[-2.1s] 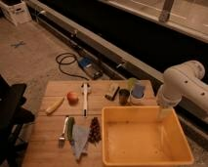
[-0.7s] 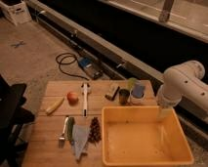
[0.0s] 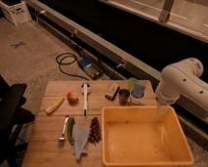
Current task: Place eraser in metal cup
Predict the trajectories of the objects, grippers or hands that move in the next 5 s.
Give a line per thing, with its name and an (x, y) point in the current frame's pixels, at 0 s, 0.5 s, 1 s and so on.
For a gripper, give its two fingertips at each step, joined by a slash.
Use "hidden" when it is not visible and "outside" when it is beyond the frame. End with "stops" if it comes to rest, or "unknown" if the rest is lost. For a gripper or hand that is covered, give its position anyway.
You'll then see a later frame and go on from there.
robot's right gripper: (159, 117)/(154, 97) (159, 115)/(155, 95) (146, 101)/(139, 81) (129, 93)/(120, 76) (124, 92)/(115, 75) (123, 91)/(114, 75) (120, 90)/(110, 76) (118, 89)/(107, 76) (116, 89)/(105, 78) (119, 89)/(107, 78) (121, 88)/(109, 78)

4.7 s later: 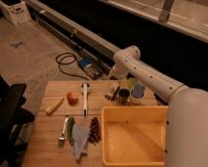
whiteboard eraser: (112, 93) (112, 93) (112, 93) (112, 93) (112, 93) (112, 93) (113, 91) (115, 85) (117, 80) (119, 83) (119, 87)
robot's right gripper: (121, 88)/(109, 78) (122, 87)/(110, 78) (121, 89)/(110, 80) (120, 91)/(108, 82) (119, 95)/(107, 87) (116, 96)/(109, 91) (113, 93)/(112, 93) (114, 86)/(114, 85) (118, 79)/(117, 78) (120, 84)/(119, 83) (125, 92)/(118, 85)

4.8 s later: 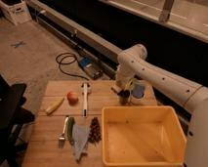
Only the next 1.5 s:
whiteboard eraser: (119, 86) (120, 88) (121, 91) (123, 93)
robot's right gripper: (122, 88)/(118, 85) (128, 96)/(118, 85) (128, 100)/(118, 87) (130, 99)/(120, 87)

